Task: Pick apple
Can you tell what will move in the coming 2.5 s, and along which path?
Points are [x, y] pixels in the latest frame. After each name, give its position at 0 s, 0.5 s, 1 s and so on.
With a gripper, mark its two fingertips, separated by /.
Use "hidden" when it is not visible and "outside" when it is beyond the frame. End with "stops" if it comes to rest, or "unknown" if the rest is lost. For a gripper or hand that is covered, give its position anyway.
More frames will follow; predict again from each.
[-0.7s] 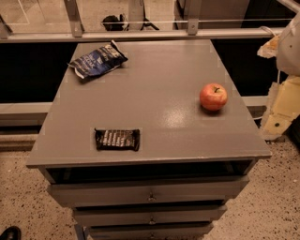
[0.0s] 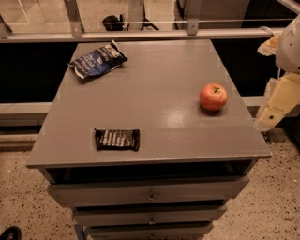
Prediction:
red apple: [213, 97] [213, 97] [213, 97] [213, 97] [215, 94] [216, 89]
robot gripper: [258, 128]/[258, 50] [241, 122]/[249, 56] [225, 116]/[240, 62] [215, 116]/[233, 69] [211, 110]/[227, 73] [209, 101]/[223, 76]

